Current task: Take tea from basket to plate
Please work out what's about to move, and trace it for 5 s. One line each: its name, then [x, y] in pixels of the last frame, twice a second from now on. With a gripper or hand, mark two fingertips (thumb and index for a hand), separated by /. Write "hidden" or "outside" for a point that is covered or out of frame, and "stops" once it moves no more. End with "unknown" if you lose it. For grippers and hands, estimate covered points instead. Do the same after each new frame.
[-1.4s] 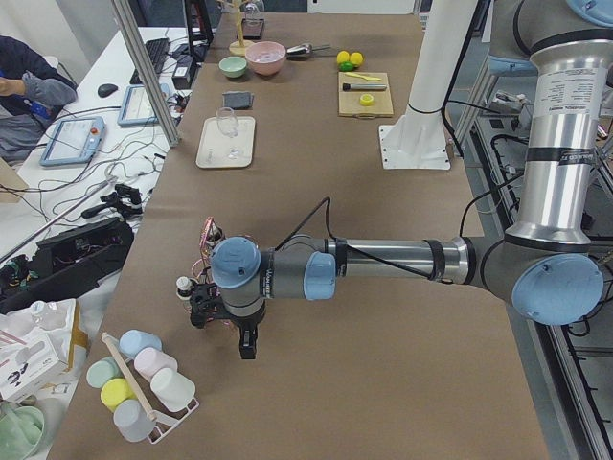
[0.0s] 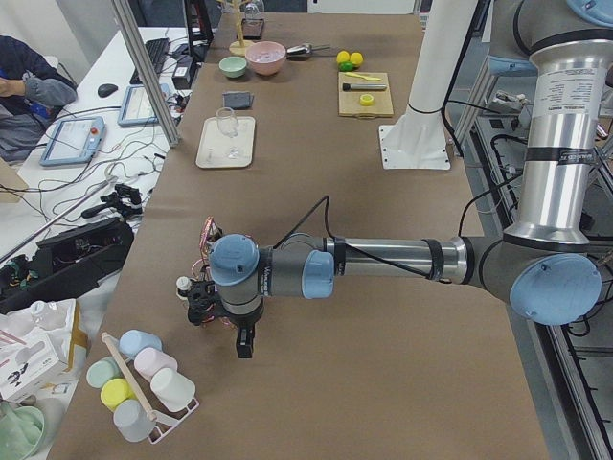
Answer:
seated person's hand: [19, 82]/[24, 91] [19, 83]/[24, 91] [19, 83]/[23, 92] [18, 83]/[23, 92] [19, 84]/[24, 92] [21, 87]/[25, 95] [36, 106]/[33, 119] stops
robot's left gripper: [248, 350]/[252, 314] [244, 345]/[251, 309] [218, 316]/[235, 283] [195, 282]/[226, 259] [192, 256]/[229, 247] [182, 247]/[221, 245] [179, 242]/[215, 240] [184, 237]/[219, 235] [193, 236]/[227, 235] [199, 235]/[224, 235] [202, 235]/[227, 235]

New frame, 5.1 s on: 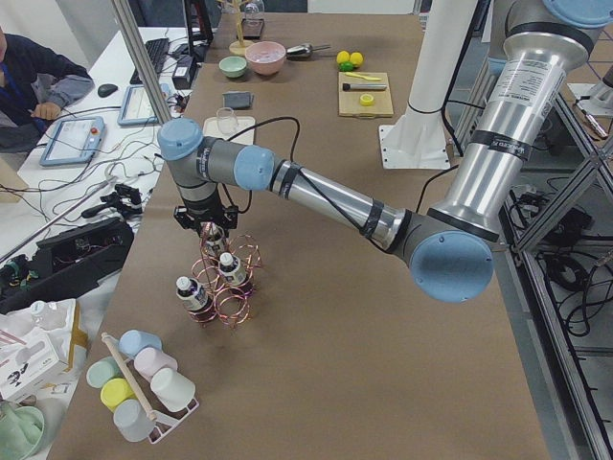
copper wire basket: [226, 278] [232, 276] [238, 274] [226, 266] [231, 250] [236, 233] [244, 213] [256, 193] [269, 168] [283, 144] [296, 134]
tea bottle with white cap: [217, 249] [221, 246] [225, 243] [211, 235] [218, 220] [220, 203] [227, 187] [243, 171] [255, 147] [267, 123] [279, 115]
tea bottle with white cap: [195, 299] [204, 298] [213, 297] [201, 289] [206, 274] [212, 256] [220, 235] [233, 212] [250, 188] [267, 163] [282, 153]
tea bottle with white cap: [236, 274] [242, 271] [249, 267] [239, 261] [244, 245] [247, 227] [254, 209] [267, 190] [280, 166] [293, 142] [306, 131]
seated person's hand: [36, 106]/[32, 116] [36, 106]/[32, 116] [36, 106]/[32, 116] [27, 100]/[20, 109] [13, 90]/[13, 100] [7, 88]/[10, 97] [6, 93]/[7, 104] [6, 102]/[2, 115] [6, 108]/[2, 121] [6, 113]/[3, 125] [8, 114]/[5, 126]
robot's left gripper: [203, 235]/[227, 236] [210, 235]/[221, 235] [208, 232]/[217, 232] [204, 221]/[213, 221] [203, 203]/[212, 204] [210, 186]/[219, 187] [224, 172]/[233, 173] [241, 148]/[248, 149] [257, 124]/[264, 125] [273, 101]/[280, 101] [284, 88]/[291, 88]
robot's right gripper: [313, 1]/outside [311, 1]/outside [310, 2]/outside [309, 1]/outside [309, 1]/outside [309, 1]/outside outside outside [301, 6]/[299, 0] [297, 21]/[294, 15] [293, 25]/[287, 21]

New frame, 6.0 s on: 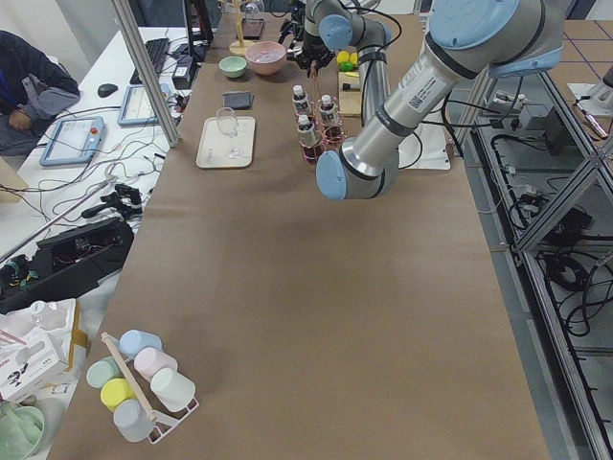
five-fingered robot hand: [292, 47]/[280, 42] [289, 53]/[275, 49] [286, 54]/[271, 50] [282, 54]/[267, 51] [287, 59]/[271, 55] [299, 68]/[283, 64] [307, 73]/[291, 70] [311, 78]/[295, 75] stops
seated person's hand: [13, 114]/[11, 125] [7, 113]/[3, 120] [10, 117]/[6, 126] [13, 121]/[11, 133] stops
robot's right gripper: [288, 49]/[278, 44] [284, 58]/[274, 52] [278, 60]/[267, 54] [274, 56]/[261, 51] [283, 62]/[269, 58] [299, 74]/[284, 70] [303, 74]/[288, 70] [307, 80]/[292, 77] [310, 85]/[295, 81] stops

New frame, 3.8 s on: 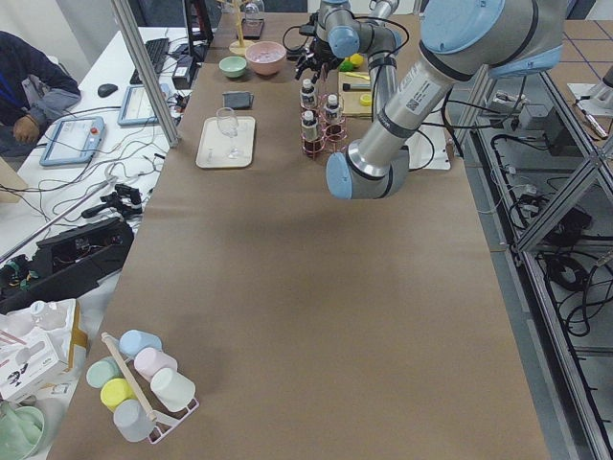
tea bottle with white cap: [308, 101] [308, 101] [308, 101] [308, 101] [308, 101] [308, 101] [308, 101] [311, 99] [315, 97] [314, 94] [310, 86]
five-fingered robot hand: [313, 80]/[297, 78] [313, 80]/[296, 78] [313, 80]/[294, 78] [312, 80]/[293, 78] [312, 80]/[294, 79] [312, 82]/[297, 81] [312, 84]/[299, 83] [314, 82]/[303, 81] [317, 78]/[307, 78] [316, 74]/[307, 74] [312, 66]/[302, 65]
robot's right gripper: [310, 84]/[295, 80] [310, 86]/[294, 80] [308, 86]/[292, 79] [307, 87]/[292, 80] [305, 87]/[292, 81] [304, 86]/[291, 80] [308, 90]/[295, 85] [306, 93]/[300, 90] [309, 89]/[303, 86] [311, 80]/[305, 78] [305, 70]/[298, 67]

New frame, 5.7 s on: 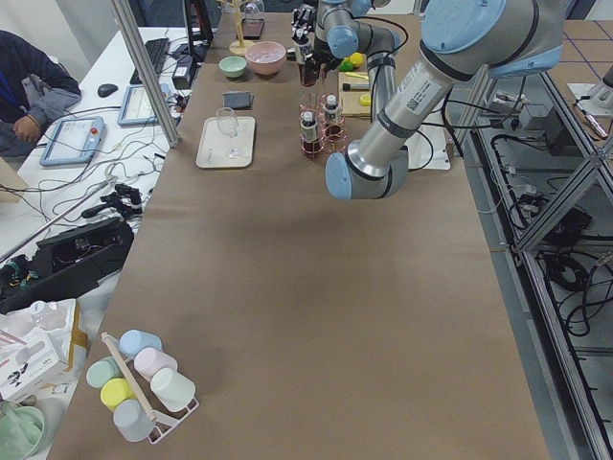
copper wire basket: [323, 119] [323, 119] [323, 119] [322, 119] [320, 119] [303, 117] [287, 132] [272, 149] [269, 173] [267, 198] [265, 223]
tea bottle with white cap: [306, 63] [281, 54] [248, 63] [235, 75] [226, 88] [222, 95] [224, 103] [227, 111] hidden hidden hidden
tea bottle with white cap: [310, 134] [310, 134] [310, 134] [309, 135] [308, 135] [290, 134] [274, 149] [257, 166] [255, 193] [252, 221] [250, 249]
tea bottle with white cap: [331, 116] [331, 116] [331, 116] [330, 116] [329, 116] [313, 115] [298, 129] [283, 146] [280, 169] [278, 193] [276, 217]
five-fingered robot hand: [306, 42]/[296, 40] [282, 32]/[272, 31] [250, 41]/[239, 38] [237, 54]/[226, 51] [228, 67]/[217, 65] [224, 75]/[213, 73] [226, 82]/[215, 81] [229, 90]/[218, 89] stops
robot's left gripper: [317, 80]/[323, 79] [316, 80]/[322, 80] [316, 81]/[322, 81] [315, 82]/[321, 81] [311, 81]/[317, 80] [300, 78]/[306, 77] [283, 84]/[290, 84] [267, 105]/[273, 104] [253, 131]/[260, 131] [245, 157]/[253, 156] [245, 180]/[253, 179]
robot's right gripper: [299, 42]/[293, 40] [275, 31]/[269, 28] [241, 38]/[236, 35] [217, 52]/[213, 48] [216, 66]/[212, 63] [212, 76]/[209, 72] [213, 84]/[210, 80] [217, 92]/[214, 88] [218, 94]/[215, 89] stops

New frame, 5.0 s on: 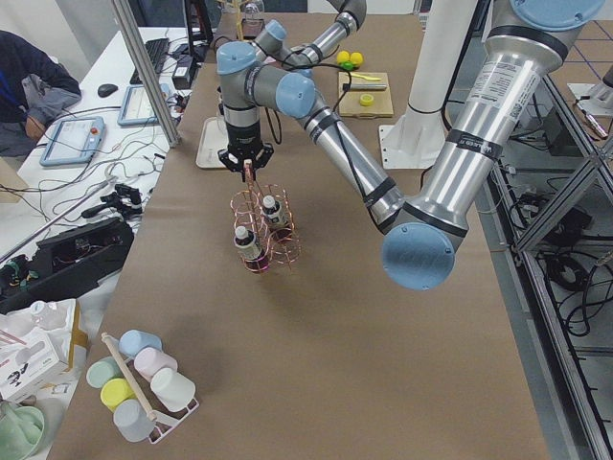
copper wire basket: [265, 223] [247, 232] [238, 246] [233, 257] [237, 260] stops
tea bottle with white cap: [250, 249] [230, 258] [214, 269] [205, 278] [209, 281] stops
tea bottle with white cap: [276, 218] [260, 229] [250, 243] [244, 254] stops
five-fingered robot hand: [231, 90]/[218, 89] [235, 79]/[222, 78] [241, 64]/[229, 59] [251, 50]/[242, 41] [270, 40]/[268, 29] outside outside outside outside outside outside
seated person's hand: [28, 124]/[29, 137] [28, 124]/[29, 137] [28, 124]/[29, 137] [28, 124]/[29, 137] [28, 124]/[30, 137] [29, 124]/[30, 137] [29, 124]/[31, 137] [27, 122]/[27, 136] [16, 117]/[13, 131] [11, 108]/[7, 121] [17, 91]/[19, 102]
robot's left gripper: [245, 181]/[253, 180] [233, 196]/[242, 195] [218, 210]/[227, 210] [212, 219]/[220, 220] [214, 221]/[223, 222] [216, 220]/[225, 221] [212, 216]/[232, 217] [207, 215]/[241, 211] [206, 225]/[238, 211] [207, 244]/[230, 220] [223, 278]/[240, 248]
robot's right gripper: [221, 96]/[216, 90] [226, 95]/[217, 84] [223, 72]/[214, 62] [250, 47]/[244, 37] [268, 40]/[267, 28] [290, 38]/[291, 27] [309, 21]/[309, 10] [315, 11]/[316, 3] stops

